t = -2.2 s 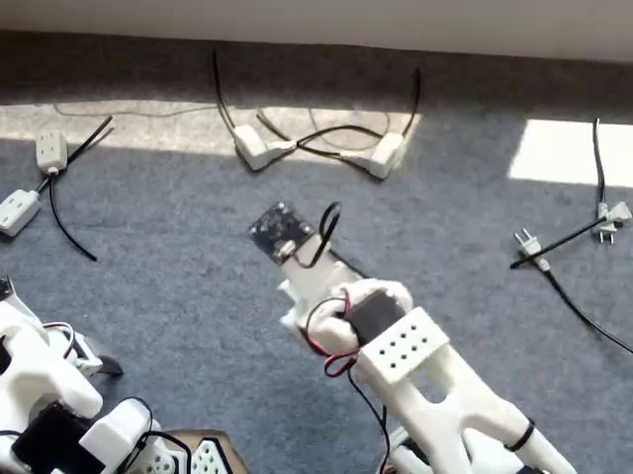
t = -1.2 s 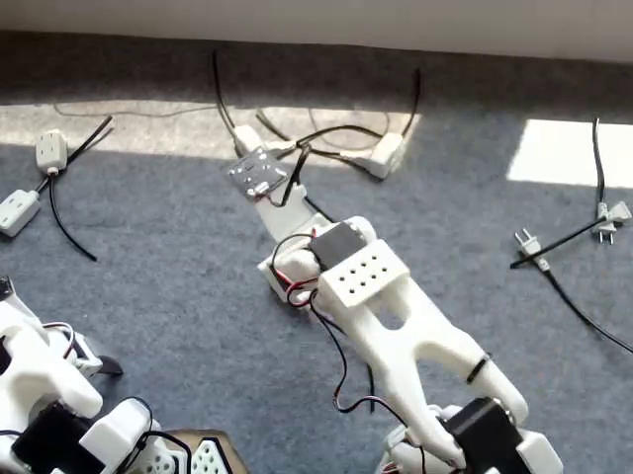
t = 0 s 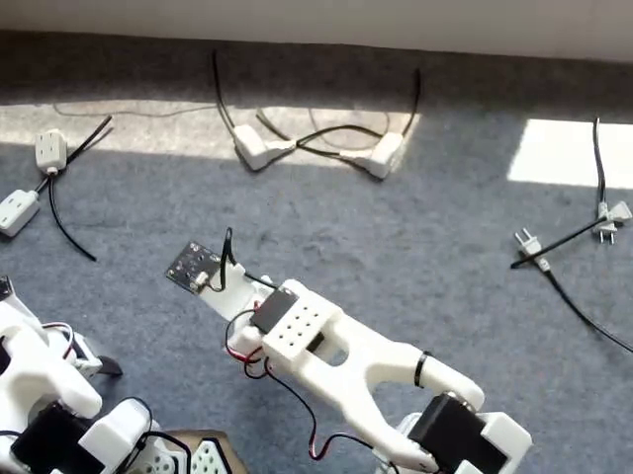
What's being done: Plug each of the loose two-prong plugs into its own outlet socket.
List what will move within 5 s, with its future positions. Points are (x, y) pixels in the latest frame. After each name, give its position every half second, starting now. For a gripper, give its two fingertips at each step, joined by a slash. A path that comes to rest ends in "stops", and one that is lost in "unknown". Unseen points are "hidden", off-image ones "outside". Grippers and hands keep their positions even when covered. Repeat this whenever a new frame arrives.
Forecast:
right gripper: (257, 312)/(281, 290) (344, 267)/(389, 243) (465, 216)/(524, 206) outside outside outside (599, 202)/(631, 216) (607, 219)/(631, 234) (610, 230)/(631, 246) (603, 217)/(631, 235) (613, 244)/(631, 258)

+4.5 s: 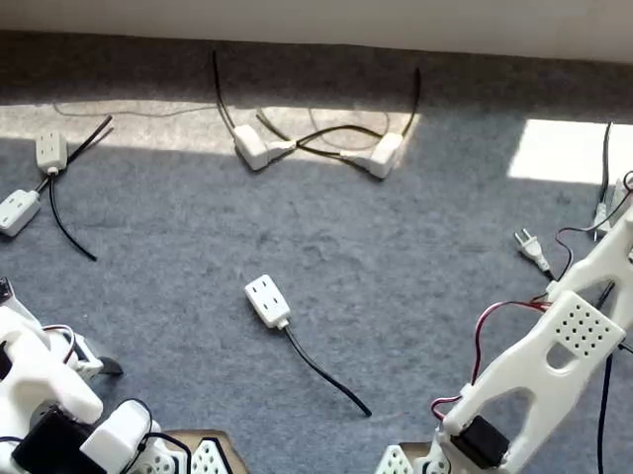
white two-prong plug with black cord: (601, 221) (601, 221) (601, 221) (594, 219) (564, 208) stops
left gripper: (121, 371)/(115, 377) (121, 371)/(115, 377) (121, 371)/(115, 377) (121, 371)/(115, 377) (121, 371)/(115, 377) (119, 371)/(113, 377) (109, 370)/(103, 376) (99, 370)/(93, 376) (93, 369)/(87, 375) stops
right gripper: (603, 217)/(631, 235) (613, 244)/(631, 258) (617, 257)/(631, 268) (606, 244)/(622, 254) (551, 188)/(576, 198) (488, 163)/(534, 167) (425, 155)/(472, 153) (363, 146)/(411, 140) (363, 154)/(410, 147) (456, 184)/(499, 186) (550, 215)/(589, 225)

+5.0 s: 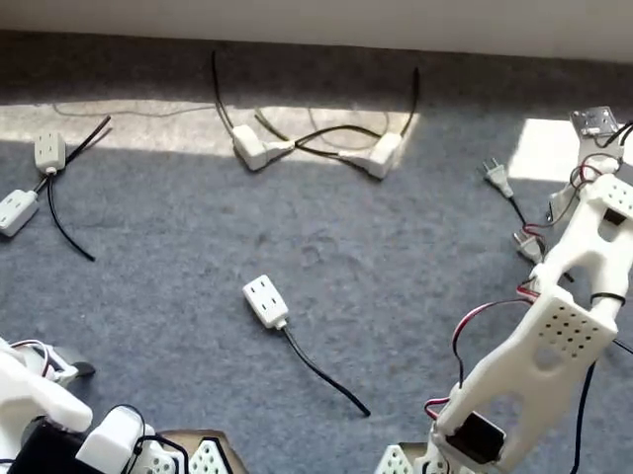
white two-prong plug with black cord: (563, 207) hidden hidden hidden hidden hidden hidden (173, 276) (184, 297) stops
right gripper: (550, 215)/(589, 225) (555, 201)/(591, 214) (556, 198)/(583, 211) (543, 184)/(565, 193) (522, 156)/(545, 163) (442, 117)/(466, 120) (263, 185)/(286, 175) (161, 281)/(185, 267) (183, 279)/(216, 261) (250, 166)/(298, 146) (357, 168)/(408, 157)

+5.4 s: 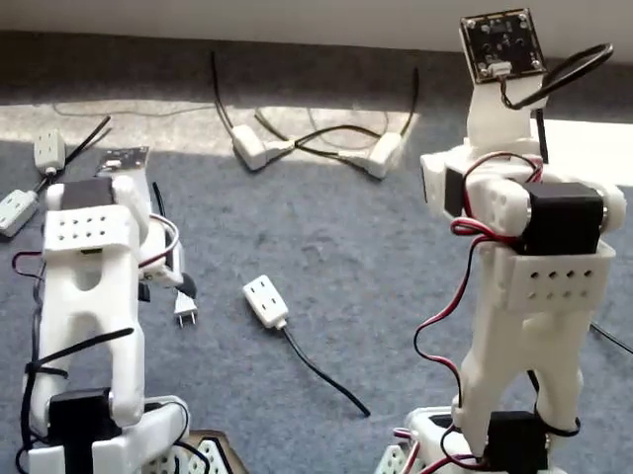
left gripper: (192, 295)/(145, 299) (207, 295)/(161, 297) (222, 312)/(176, 309) (214, 312)/(170, 312) (206, 312)/(163, 314) (208, 306)/(165, 311) (210, 299)/(167, 307) (214, 294)/(171, 304) (218, 293)/(174, 302) (211, 298)/(168, 306) (201, 303)/(165, 309)
right gripper: (450, 193)/(501, 190) (487, 210)/(532, 214) (504, 222)/(548, 228) (504, 222)/(548, 228) (504, 222)/(548, 228) (501, 225)/(544, 230) (498, 227)/(540, 233) (496, 229)/(538, 234) (496, 229)/(538, 234) (494, 231)/(536, 236) (491, 235)/(533, 239)

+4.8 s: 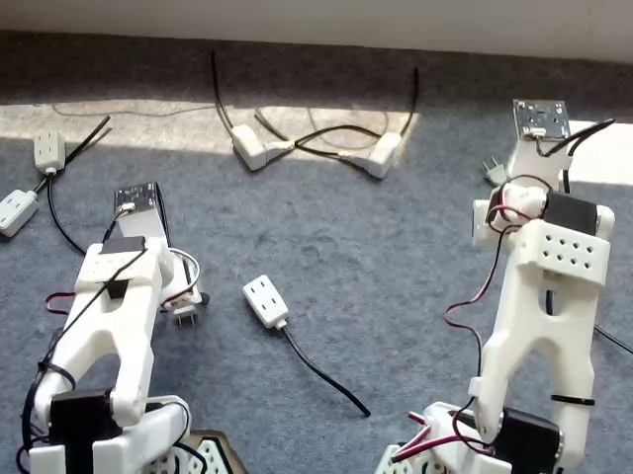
white two-prong plug with black cord: (183, 303) (179, 305) (176, 261) (208, 175) (209, 157) (200, 159) (226, 173) (260, 189) (294, 205) (316, 219) (289, 194)
left gripper: (206, 301)/(164, 309) (193, 306)/(166, 309) (190, 263)/(164, 264) (220, 173)/(196, 176) (221, 153)/(198, 158) (214, 154)/(191, 160) (240, 168)/(220, 178) (271, 184)/(254, 188) (301, 199)/(288, 198) (322, 212)/(307, 211) (295, 188)/(281, 190)
right gripper: (491, 235)/(533, 239) (491, 235)/(533, 239) (491, 235)/(533, 239) (469, 237)/(513, 238) (429, 236)/(473, 234) (386, 235)/(429, 228) (315, 241)/(357, 223) (324, 208)/(371, 192) (332, 175)/(385, 161) (351, 169)/(408, 157) (402, 230)/(451, 227)

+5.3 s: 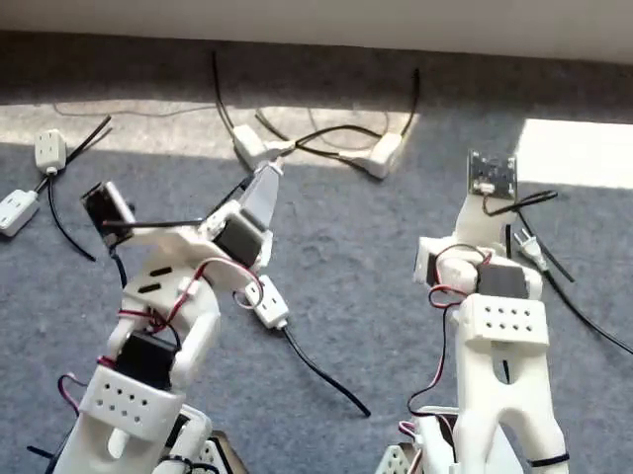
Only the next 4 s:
white outlet socket with black cord: (269, 303) (269, 303) (269, 303) (268, 303) (266, 303) (262, 303) (249, 302) (246, 304) (243, 293)
white two-prong plug with black cord: (266, 174) (224, 253) (211, 275) (222, 278) (233, 282) (239, 285) (223, 284) (222, 276) (222, 234)
left gripper: (273, 168)/(258, 173) (235, 249)/(217, 259) (223, 270)/(203, 279) (233, 273)/(214, 283) (244, 277)/(225, 287) (249, 280)/(230, 290) (234, 279)/(214, 289) (233, 272)/(212, 281) (233, 232)/(212, 238)
right gripper: (437, 276)/(481, 278) (426, 315)/(468, 318) stops

